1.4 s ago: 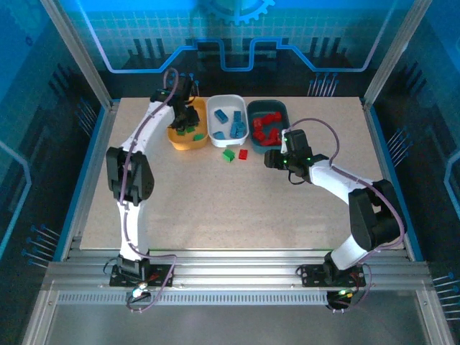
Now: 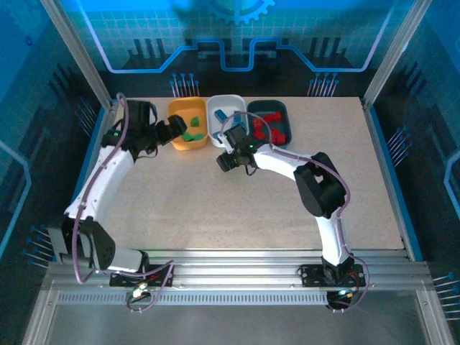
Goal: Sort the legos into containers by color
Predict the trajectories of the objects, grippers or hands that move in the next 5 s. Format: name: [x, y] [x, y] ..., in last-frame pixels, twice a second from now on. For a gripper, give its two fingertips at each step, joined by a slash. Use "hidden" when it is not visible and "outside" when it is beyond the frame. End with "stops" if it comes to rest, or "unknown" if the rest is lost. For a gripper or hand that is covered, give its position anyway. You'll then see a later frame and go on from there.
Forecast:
robot's left gripper: [161, 140]/[182, 127] [163, 161]/[183, 147] [162, 169]/[181, 155] [163, 205]/[180, 187] [167, 209]/[182, 193] [169, 206]/[184, 190] [172, 205]/[186, 188] [173, 204]/[186, 187] [174, 204]/[187, 187] [175, 204]/[188, 187] [175, 195]/[189, 179]
robot's right gripper: [223, 162]/[237, 153] [222, 159]/[234, 151] [225, 159]/[230, 156] [206, 137]/[212, 135] [193, 132]/[199, 130] [190, 128]/[205, 122] [228, 144]/[247, 143] [237, 157]/[253, 157] [240, 156]/[247, 157] [245, 143]/[252, 142] [263, 126]/[278, 127]

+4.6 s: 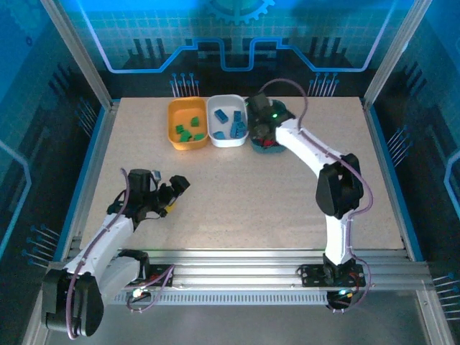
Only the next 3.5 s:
robot's left gripper: [175, 202]/[189, 185] [174, 196]/[189, 180] [160, 174]/[180, 160] [150, 184]/[173, 179] [144, 169]/[168, 167] [145, 162]/[169, 159] [147, 161]/[171, 159] [149, 160]/[173, 159]
robot's right gripper: [255, 131]/[262, 131] [263, 126]/[277, 126] [246, 145]/[273, 137] [269, 151]/[297, 142] [299, 157]/[325, 154] [297, 165]/[320, 161] stops

